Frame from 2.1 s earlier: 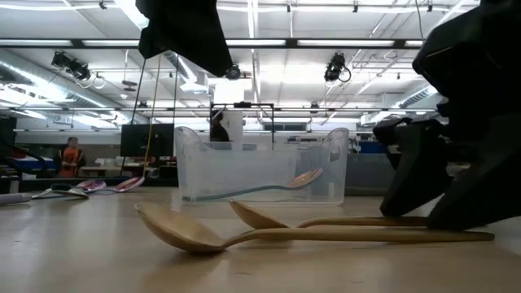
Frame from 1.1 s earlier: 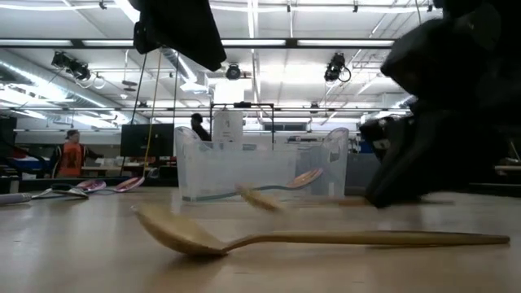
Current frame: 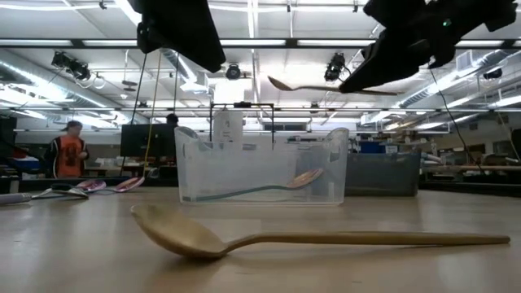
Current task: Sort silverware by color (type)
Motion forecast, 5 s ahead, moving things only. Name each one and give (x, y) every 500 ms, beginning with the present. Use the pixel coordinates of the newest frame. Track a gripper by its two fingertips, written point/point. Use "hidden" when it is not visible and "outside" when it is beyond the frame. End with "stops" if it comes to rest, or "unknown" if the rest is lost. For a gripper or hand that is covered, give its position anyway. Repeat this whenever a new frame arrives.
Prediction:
gold spoon: (332, 88) (345, 123) (353, 149) (358, 160) (355, 180) (354, 189) stops
robot's left gripper: (218, 68)/(222, 61) (214, 70)/(218, 63) (215, 70)/(219, 64) (217, 69)/(221, 63) (217, 69)/(221, 62) (207, 74)/(211, 68) (148, 100)/(151, 100) (141, 97)/(148, 95) (96, 125)/(103, 127) (78, 155)/(79, 156) (70, 170)/(71, 170)
robot's right gripper: (341, 90)/(341, 90) (352, 121)/(352, 121) (358, 148)/(359, 148) (366, 159)/(366, 159) (368, 162)/(368, 161) (351, 137)/(351, 138) (355, 105)/(352, 107) (399, 77)/(390, 83) (428, 69)/(415, 76) (422, 78)/(409, 84) (419, 75)/(406, 82)

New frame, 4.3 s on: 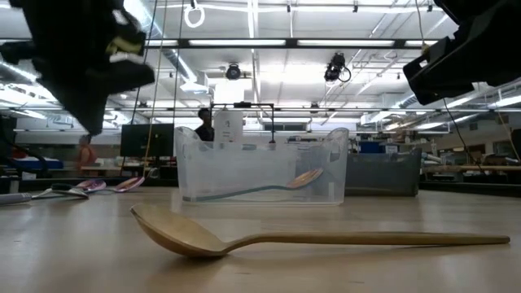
robot's left gripper: (95, 134)/(96, 135) (70, 167)/(70, 167) (71, 179)/(85, 179) (74, 179)/(94, 182) (62, 193)/(80, 196) (59, 192)/(75, 196) (62, 181)/(77, 186) (75, 179)/(90, 182) (61, 189)/(77, 193) (44, 197)/(61, 202) (52, 199)/(56, 200)
robot's right gripper: (423, 82)/(411, 89) (419, 75)/(406, 81) (418, 75)/(406, 82) (418, 75)/(406, 82) (419, 75)/(406, 81) (418, 74)/(405, 80) (417, 73)/(405, 80) (416, 69)/(404, 76) stops

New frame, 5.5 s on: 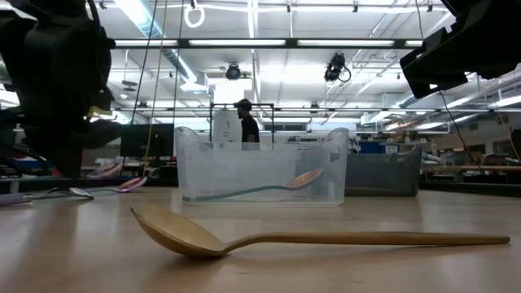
clear plastic bin: (261, 168) (261, 168) (261, 168) (261, 168) (261, 168) (261, 168) (253, 168) stops
pink spoon with teal handle: (65, 177) (107, 146) (177, 120) (225, 106) (246, 115) (249, 137) (248, 157) (247, 182) (247, 187) stops
robot's left gripper: (71, 178)/(73, 178) (128, 145)/(129, 145) (197, 116)/(199, 115) (249, 80)/(250, 78) (279, 106)/(280, 105) (269, 128)/(270, 127) (264, 150)/(267, 149) (260, 131)/(268, 126) (211, 100)/(218, 91) (135, 125)/(141, 119) (43, 164)/(53, 166)

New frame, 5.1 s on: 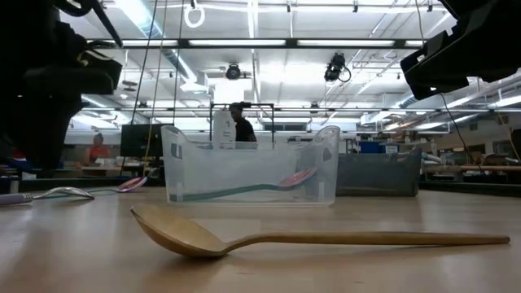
silver utensil with gray handle: (31, 196) (31, 196) (31, 196) (31, 196) (31, 196) (31, 196) (31, 196) (30, 196) (37, 191) (80, 164) (123, 138)
robot's left gripper: (38, 168)/(49, 171) (40, 183)/(52, 188) (16, 188)/(28, 194) (11, 188)/(23, 194) (24, 163)/(34, 163) outside outside outside/(7, 203) outside (0, 174)/(5, 175) (117, 137)/(121, 138)
robot's right gripper: (419, 75)/(406, 81) (418, 73)/(406, 79) (419, 70)/(406, 77) (422, 66)/(409, 73) (422, 65)/(408, 72) (425, 58)/(410, 65) (420, 57)/(406, 64) (421, 56)/(407, 64) (423, 53)/(409, 61) (423, 52)/(409, 60) (419, 50)/(405, 58)

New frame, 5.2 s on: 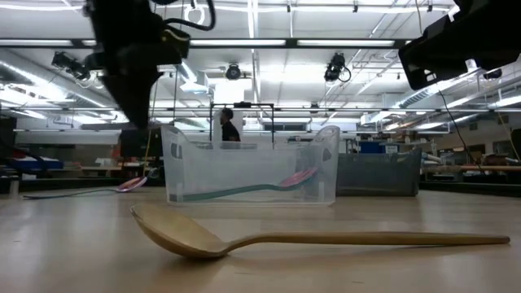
clear plastic bin: (251, 168) (251, 168) (251, 168) (251, 168) (251, 168) (245, 154) (251, 153) (256, 160) (255, 168) stops
pink spoon with teal handle: (246, 188) (246, 188) (246, 188) (246, 188) (246, 188) (242, 178) (247, 178) (249, 185) stops
pink spoon with teal handle: (247, 187) (247, 187) (247, 187) (247, 187) (247, 187) (243, 177) (247, 177) (250, 184) stops
silver utensil with gray handle: (140, 127) (195, 124) (237, 133) (231, 158) (231, 160) hidden hidden hidden hidden hidden hidden
robot's left gripper: (139, 129)/(142, 130) (202, 119)/(204, 120) (234, 134)/(236, 136) (231, 163)/(233, 165) (232, 168)/(234, 170) (232, 183)/(234, 185) (230, 183)/(234, 187) (236, 174)/(242, 179) (231, 152)/(236, 156) (213, 109)/(217, 111) (162, 137)/(167, 141)
robot's right gripper: (420, 52)/(406, 60) (420, 55)/(406, 62) (422, 59)/(408, 67) (423, 62)/(409, 69) (423, 62)/(409, 69) (427, 59)/(412, 66) (427, 59)/(412, 66) (427, 59)/(412, 67) (427, 59)/(412, 67) (438, 64)/(422, 72) (440, 62)/(424, 70)

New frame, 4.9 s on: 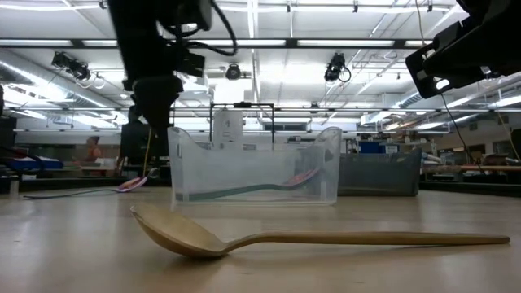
pink spoon with teal handle: (87, 190) (87, 190) (87, 190) (89, 190) (103, 174) (151, 123) (199, 95) (230, 105) (244, 127) (246, 146) (247, 159)
robot's left gripper: (164, 135)/(168, 140) (126, 165)/(134, 169) (109, 191)/(120, 193) (105, 200)/(110, 201) (133, 185)/(134, 185) (163, 117)/(165, 117) (224, 82)/(225, 81) (254, 97)/(255, 97) (267, 115)/(268, 114) (270, 146)/(271, 146) (269, 152)/(272, 152)
robot's right gripper: (441, 62)/(425, 70) (434, 59)/(418, 67) stops

